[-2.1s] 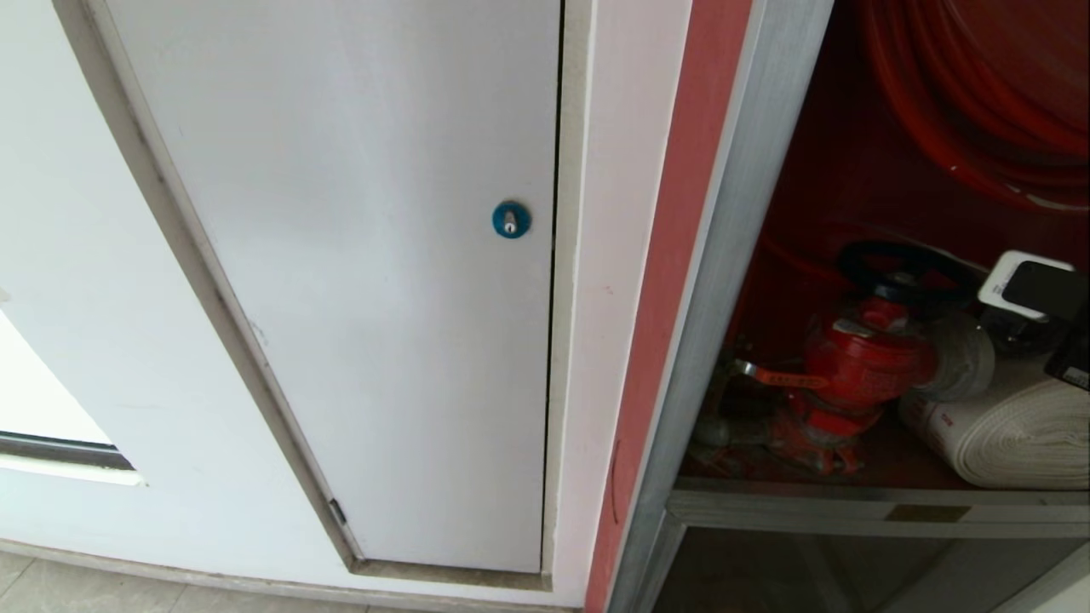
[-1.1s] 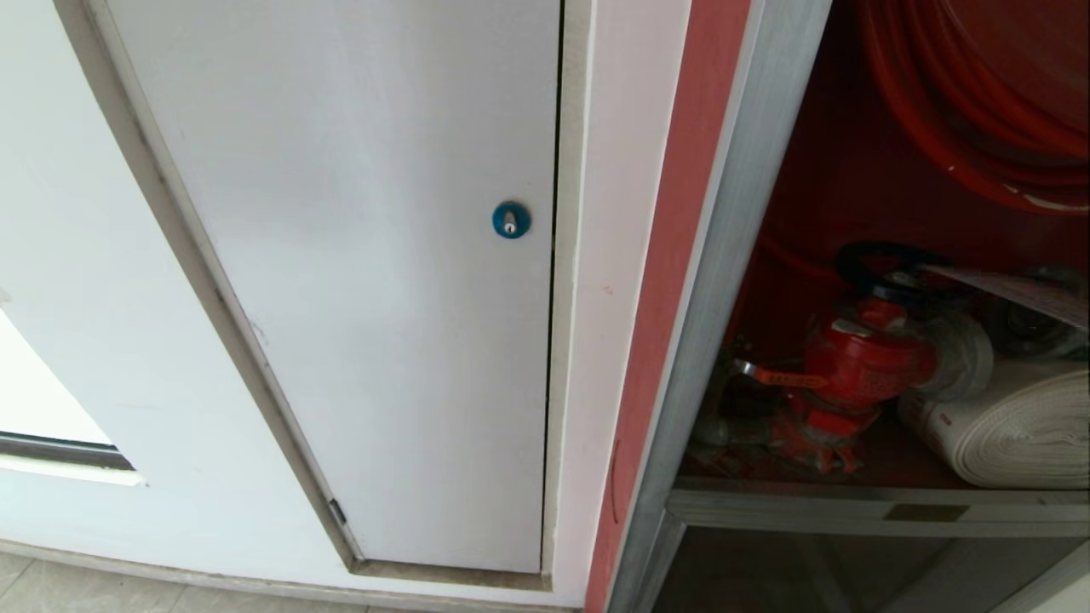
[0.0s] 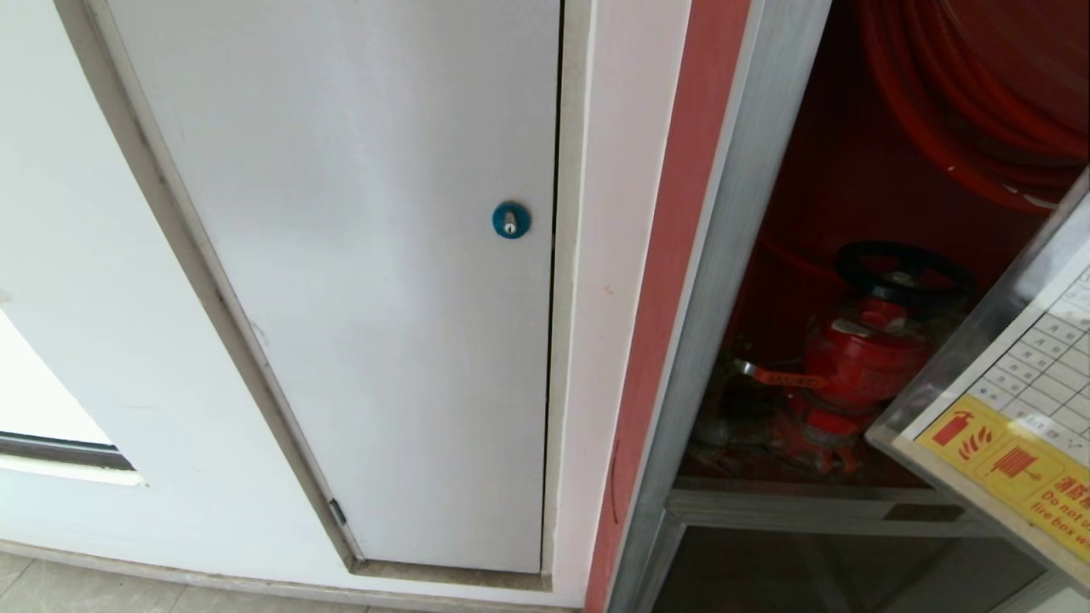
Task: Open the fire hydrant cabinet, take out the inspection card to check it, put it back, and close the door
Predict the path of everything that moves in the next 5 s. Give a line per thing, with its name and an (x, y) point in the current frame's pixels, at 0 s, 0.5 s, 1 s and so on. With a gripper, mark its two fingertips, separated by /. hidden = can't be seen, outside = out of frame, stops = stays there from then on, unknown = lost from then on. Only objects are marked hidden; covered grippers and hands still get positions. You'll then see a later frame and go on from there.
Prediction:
inspection card in clear sleeve: (1088, 378) (1088, 394) (1011, 376) (911, 324) (818, 263) (747, 282) (698, 323) (656, 384) (630, 395) (719, 235) (778, 151)
robot's right gripper: outside outside (1037, 601)/(1035, 597) (871, 491)/(870, 488) (785, 432)/(784, 429) (736, 460)/(735, 457) (710, 521)/(708, 516) (702, 608)/(700, 602) outside (710, 523)/(708, 517) (753, 452)/(751, 446)

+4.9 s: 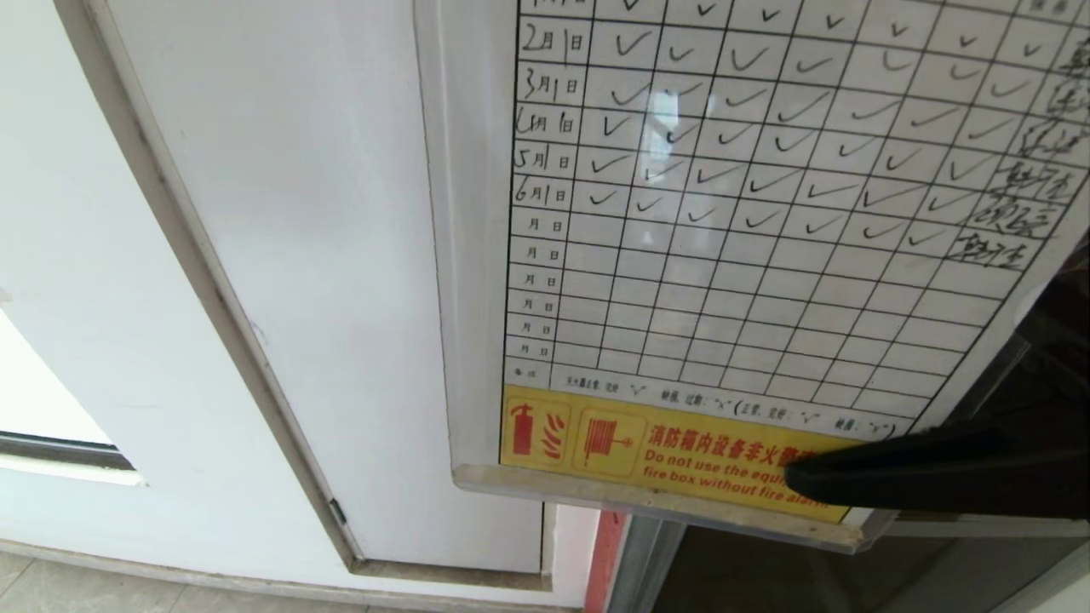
inspection card in clear sleeve: (777, 145) (788, 191) (783, 265) (757, 331) (749, 356) (763, 351) (836, 323) (954, 296) (1013, 288) (1032, 240) (1008, 249)
robot's right gripper: (750, 456)/(748, 450) (786, 467)/(784, 462) (767, 531)/(765, 526) (755, 555)/(753, 550) (752, 568)/(751, 563) (756, 571)/(755, 566) (793, 487)/(793, 483) (955, 457)/(956, 454) (1081, 409)/(1083, 406) (955, 222)/(955, 219) outside

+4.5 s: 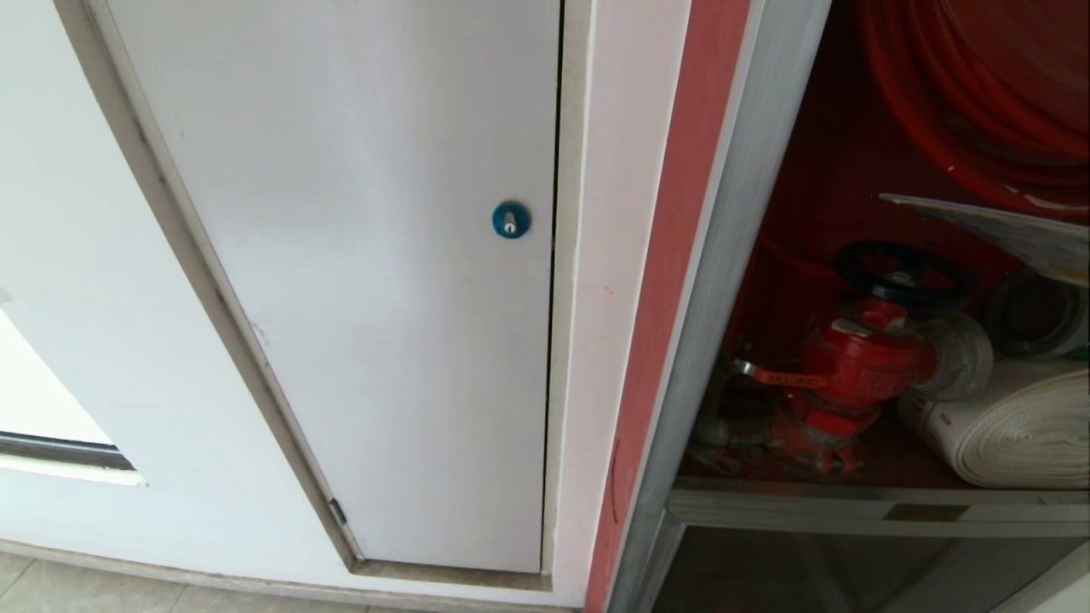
inspection card in clear sleeve: (1034, 237) (1006, 249) (978, 262) (970, 260) (966, 257) (961, 254) (961, 254) (961, 255) (958, 260) (949, 275) (952, 278)
robot's right gripper: outside outside outside outside (1076, 269)/(1078, 266) (1057, 277)/(1058, 275) (1044, 245)/(1045, 243) (1047, 253)/(1048, 250) (1048, 281)/(1075, 220) (1048, 304)/(1088, 210) (1054, 331)/outside

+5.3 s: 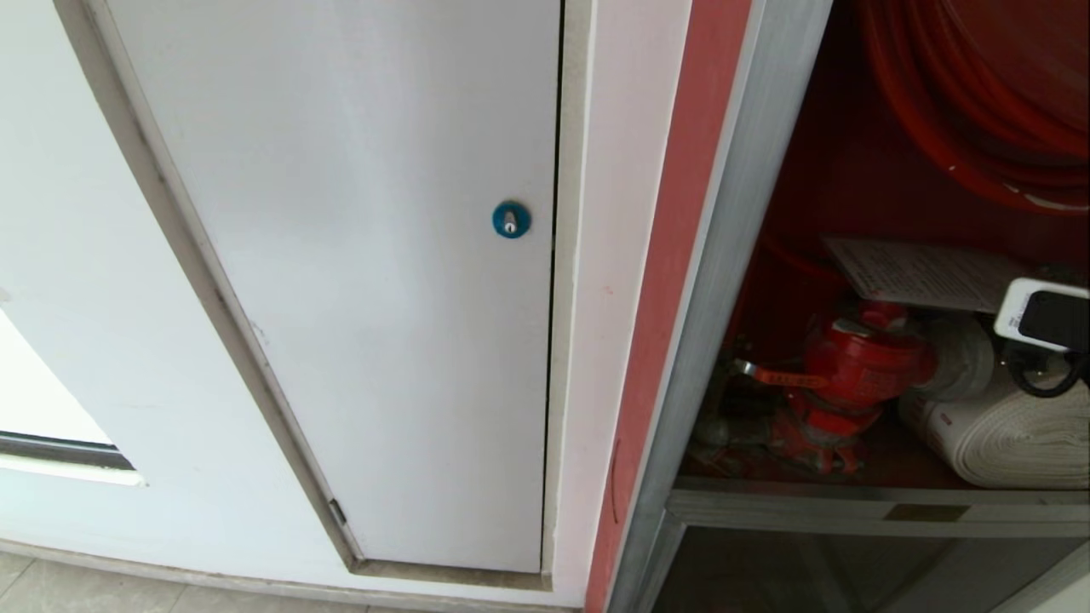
robot's right gripper: (1066, 353)/outside outside outside outside outside outside outside outside outside outside outside

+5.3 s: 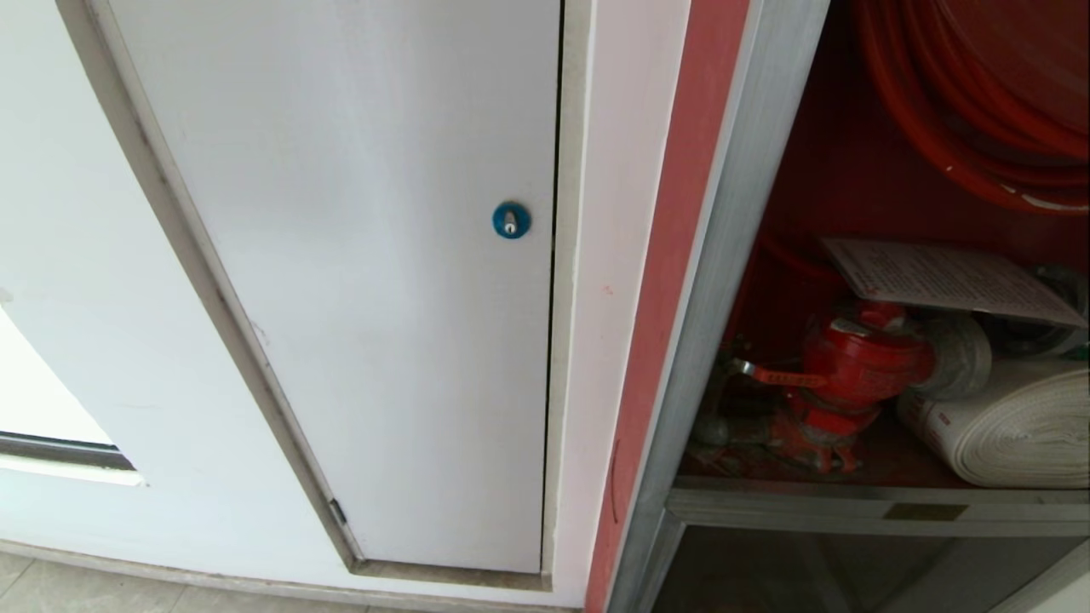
inspection card in clear sleeve: (952, 278) (952, 278) (952, 278) (946, 274) (916, 258) (873, 232) (827, 203) (798, 185) (778, 173) (770, 169) (770, 169)

